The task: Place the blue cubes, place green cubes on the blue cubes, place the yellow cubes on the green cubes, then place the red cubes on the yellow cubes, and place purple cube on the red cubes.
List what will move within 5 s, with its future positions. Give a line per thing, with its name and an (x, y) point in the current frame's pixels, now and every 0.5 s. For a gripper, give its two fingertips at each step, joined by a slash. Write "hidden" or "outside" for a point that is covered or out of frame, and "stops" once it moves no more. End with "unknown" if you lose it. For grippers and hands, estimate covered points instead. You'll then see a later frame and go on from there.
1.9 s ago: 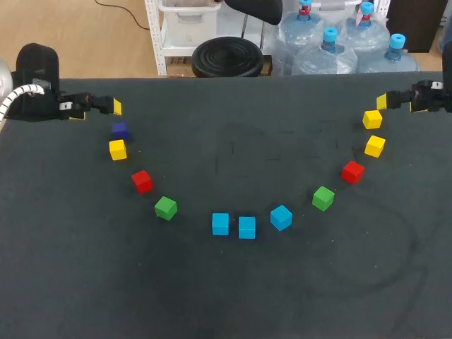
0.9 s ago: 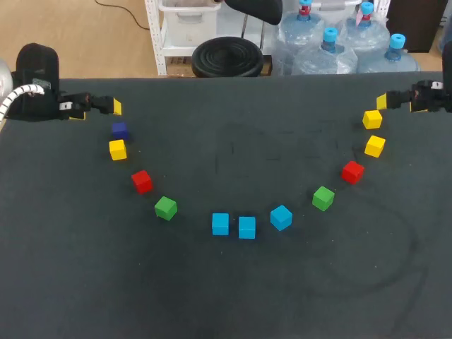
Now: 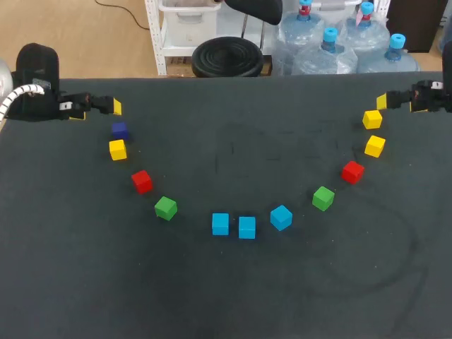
robot's right gripper: (380, 106)/(411, 108) (380, 106)/(411, 108) (359, 111)/(388, 103) (336, 126)/(353, 103) (326, 136)/(329, 110) (324, 128)/(322, 103) (285, 142)/(275, 115) (273, 163)/(265, 137) (279, 187)/(270, 157) (281, 197)/(276, 163) (287, 203)/(280, 167)

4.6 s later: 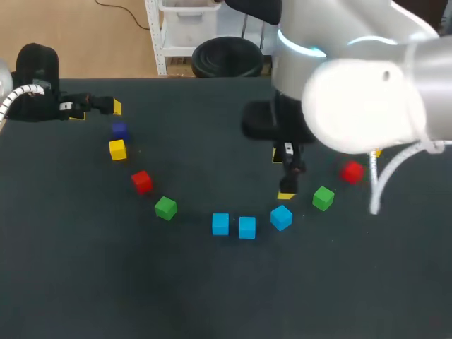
light blue cube: (281, 218) (281, 218) (281, 218) (281, 218) (281, 218) (280, 218) (278, 221) (277, 227) (276, 230) stops
robot's right gripper: (284, 197)/(279, 163) (287, 207)/(279, 171) (285, 210)/(272, 175) (290, 230)/(269, 199) (294, 232)/(270, 202) (286, 225)/(275, 211) (280, 221)/(274, 210) (275, 211)/(271, 198) (273, 209)/(266, 183) (281, 230)/(271, 199) (280, 245)/(269, 210)

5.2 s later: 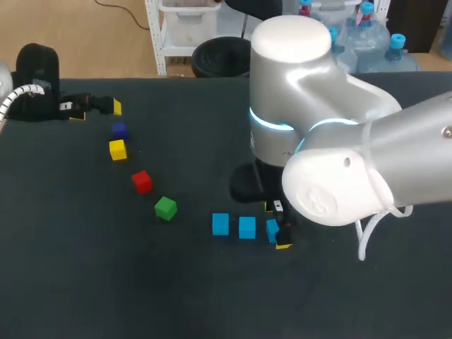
light blue cube: (276, 230) (276, 220) (276, 210) (275, 201) (269, 185) (264, 180) stops
robot's right gripper: (282, 246)/(271, 211) (279, 237)/(272, 215) (280, 229)/(277, 217) (278, 208)/(276, 197) (271, 190)/(269, 179) (266, 187)/(263, 177) (265, 186)/(263, 176) (264, 185)/(262, 176) (264, 185)/(263, 176) (264, 191)/(262, 170) (263, 188)/(263, 161)

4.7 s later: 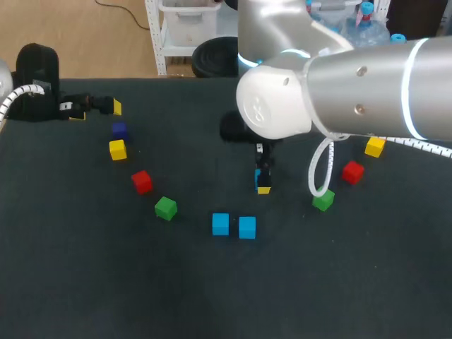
light blue cube: (247, 227) (247, 227) (247, 227) (247, 227) (247, 227) (247, 227) (247, 227) (247, 223) (247, 208) (241, 194) (241, 186)
robot's right gripper: (264, 192)/(262, 165) (261, 187)/(263, 160) (261, 205)/(260, 174) (257, 223)/(254, 190) (252, 237)/(249, 203) (250, 246)/(245, 212) (247, 234)/(245, 220) (247, 229)/(245, 217) (247, 212)/(246, 200) (240, 198)/(239, 187) (239, 189)/(239, 179)

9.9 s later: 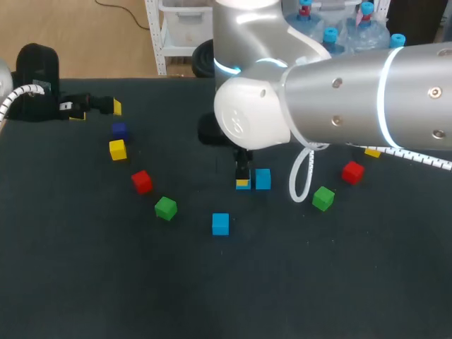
robot's right gripper: (242, 184)/(242, 174) (242, 192)/(242, 168) (243, 193)/(242, 167) (242, 185)/(241, 175) (242, 186)/(242, 174) (235, 189)/(235, 161) (246, 179)/(248, 148) (282, 173)/(286, 138) (314, 169)/(321, 132) (323, 171)/(333, 133) (323, 172)/(335, 132)

